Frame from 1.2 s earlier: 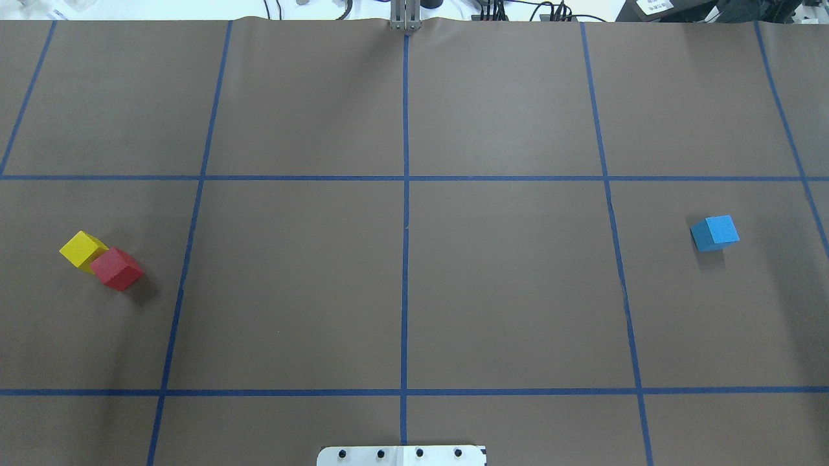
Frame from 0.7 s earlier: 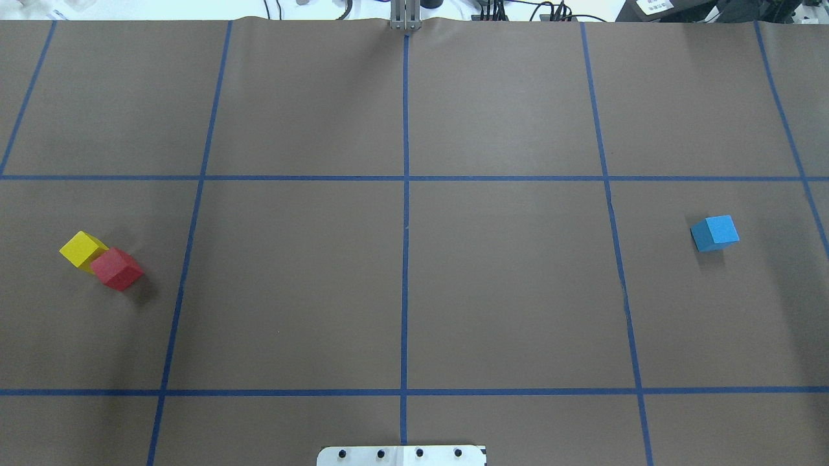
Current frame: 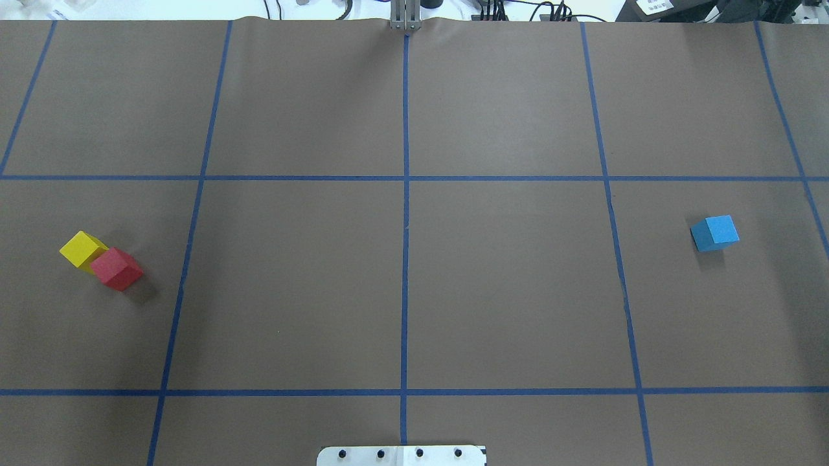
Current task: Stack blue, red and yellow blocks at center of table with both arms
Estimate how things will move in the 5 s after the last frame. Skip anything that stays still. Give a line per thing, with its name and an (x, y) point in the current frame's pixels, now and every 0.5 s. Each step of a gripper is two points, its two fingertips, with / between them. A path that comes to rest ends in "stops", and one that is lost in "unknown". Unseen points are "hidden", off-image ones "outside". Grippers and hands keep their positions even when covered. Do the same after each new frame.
blue block: (715, 233) (715, 233) (715, 233) (715, 233) (717, 233) (713, 234) (712, 234) (710, 235) (689, 230) (631, 210) (547, 212)
robot's right gripper: outside outside (808, 200)/outside (711, 220)/(757, 215) (684, 235)/(728, 226) (692, 231)/(736, 221) (698, 227)/(743, 217) (695, 230)/(738, 221) (675, 235)/(698, 231) (607, 203)/(630, 198) (490, 183)/(516, 181)

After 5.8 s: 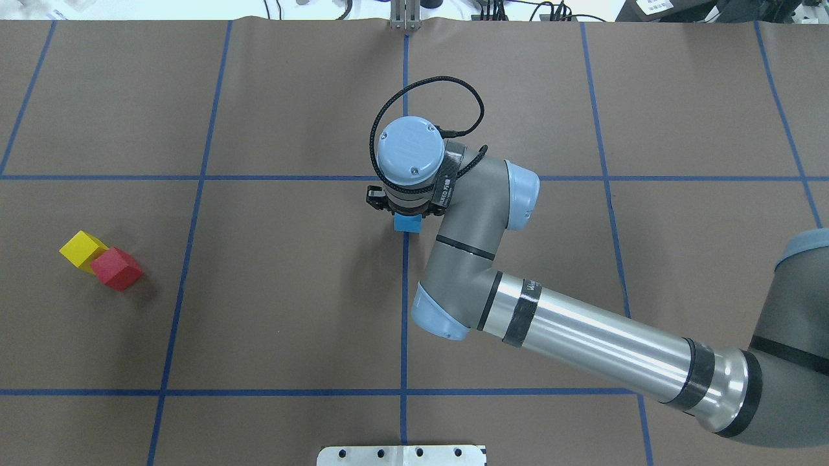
robot's left gripper: outside outside outside outside outside (14, 163)/(55, 182) (86, 204)/(122, 228) (123, 239)/(157, 264) (133, 253)/(167, 276) (130, 251)/(162, 277) (124, 250)/(156, 275)
robot's right gripper: (395, 211)/(421, 213) (390, 222)/(418, 224) (375, 205)/(423, 208) (421, 120)/(472, 126) (571, 71)/(624, 67) (733, 65)/(782, 51) outside outside stops

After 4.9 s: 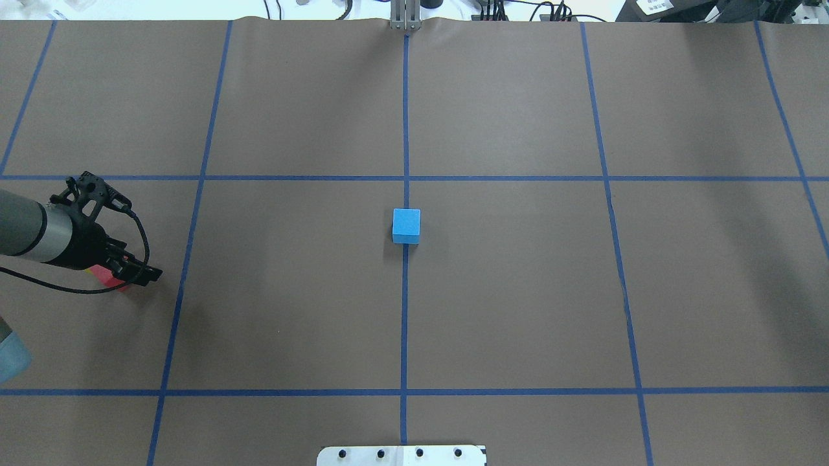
red block: (117, 269) (114, 269) (114, 269) (115, 269) (115, 269) (117, 269) (161, 246) (205, 222) (269, 202) (364, 198) (396, 205)
robot's left gripper: (126, 250)/(158, 275) (119, 246)/(153, 270) (109, 244)/(143, 267) (91, 254)/(126, 277) (92, 256)/(128, 279) (98, 257)/(131, 276) (108, 260)/(129, 272) (154, 229)/(177, 241) (258, 194)/(286, 201) (357, 192)/(386, 195) (385, 198)/(414, 201)

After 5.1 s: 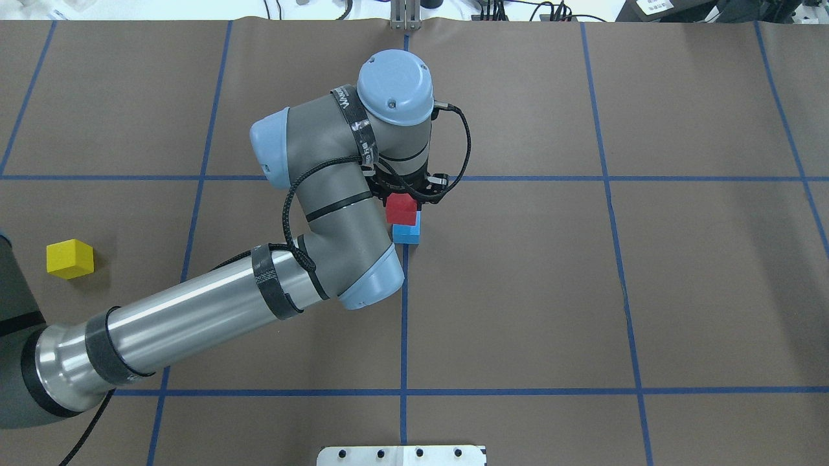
robot's left gripper: (388, 202)/(417, 206) (392, 209)/(421, 213) (392, 209)/(420, 213) (391, 209)/(421, 213) (381, 206)/(430, 213) (364, 194)/(415, 203) (242, 184)/(290, 205) (105, 180)/(144, 213) (40, 197)/(67, 238) (41, 204)/(57, 249) (43, 215)/(56, 259)

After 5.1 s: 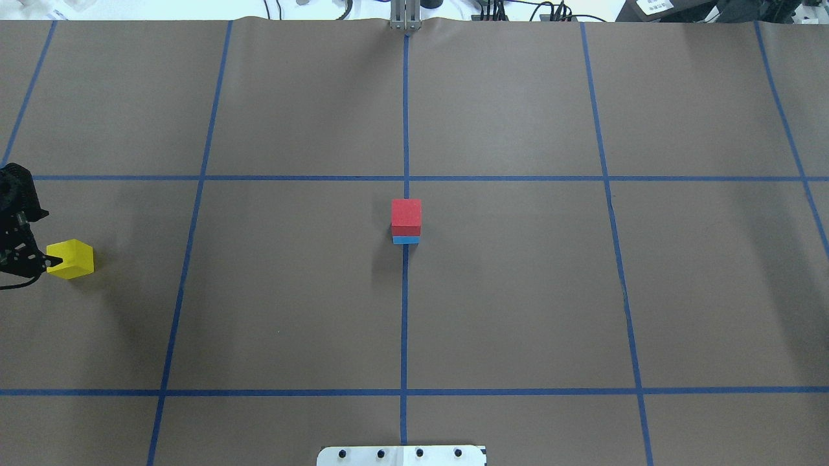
yellow block: (70, 258) (70, 258) (71, 257) (95, 248) (132, 234) (191, 213) (307, 228) (394, 220) (405, 208) (402, 202) (408, 202)
robot's left gripper: (45, 218)/(57, 261) (55, 228)/(65, 272) (67, 241)/(75, 280) (83, 246)/(91, 269) (126, 221)/(146, 235) (177, 200)/(203, 204) (302, 229)/(333, 230) (388, 216)/(420, 216) (389, 205)/(420, 205) (388, 200)/(418, 201) (390, 198)/(426, 199)

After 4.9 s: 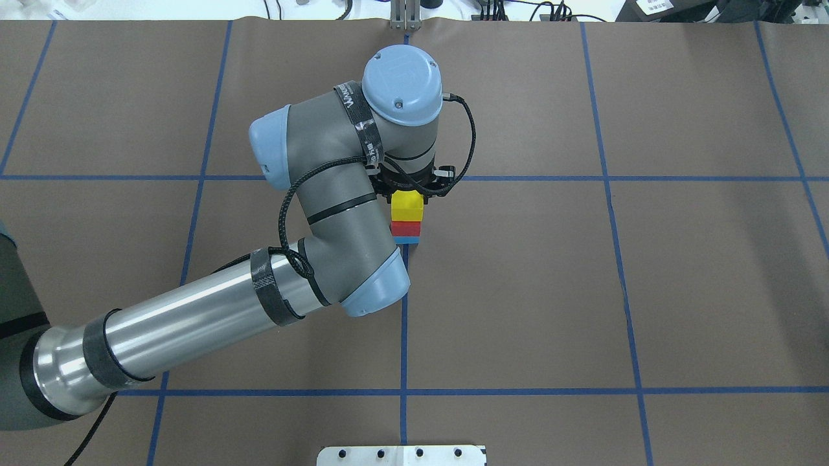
robot's left gripper: (391, 198)/(423, 200) (386, 198)/(428, 199) (375, 176)/(429, 179) (240, 132)/(296, 147) (2, 100)/(52, 128) outside outside outside outside outside outside

